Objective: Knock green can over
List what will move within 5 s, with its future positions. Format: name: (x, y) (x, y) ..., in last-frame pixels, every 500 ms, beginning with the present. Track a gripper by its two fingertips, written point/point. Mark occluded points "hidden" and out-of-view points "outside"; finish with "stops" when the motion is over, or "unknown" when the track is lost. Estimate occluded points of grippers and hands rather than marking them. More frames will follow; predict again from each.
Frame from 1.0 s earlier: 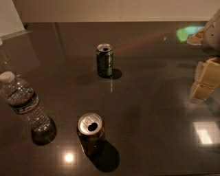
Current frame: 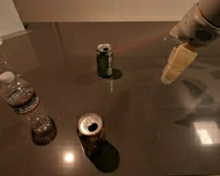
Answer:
green soda can: (105, 61) (105, 61) (105, 61) (105, 61) (105, 61) (105, 61) (105, 61) (106, 60) (110, 57) (123, 60) (130, 66)
robot gripper: (165, 81)/(172, 33) (148, 74)/(158, 33) (130, 66)/(145, 33) (118, 66)/(133, 34) (106, 67)/(122, 36) (102, 67)/(116, 39) (97, 67)/(110, 42) (100, 60)/(106, 47) (104, 56)/(109, 45) (117, 61)/(119, 48) (124, 69)/(124, 55)

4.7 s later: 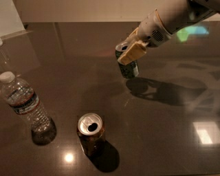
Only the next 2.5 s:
green soda can: (127, 61) (131, 68) (136, 76) (138, 82) (136, 82) (138, 81)
robot gripper: (121, 62)/(123, 49) (126, 73)/(125, 58) (132, 83)/(126, 66) (135, 91)/(126, 73) (133, 92)/(124, 75) (134, 92)/(125, 75)

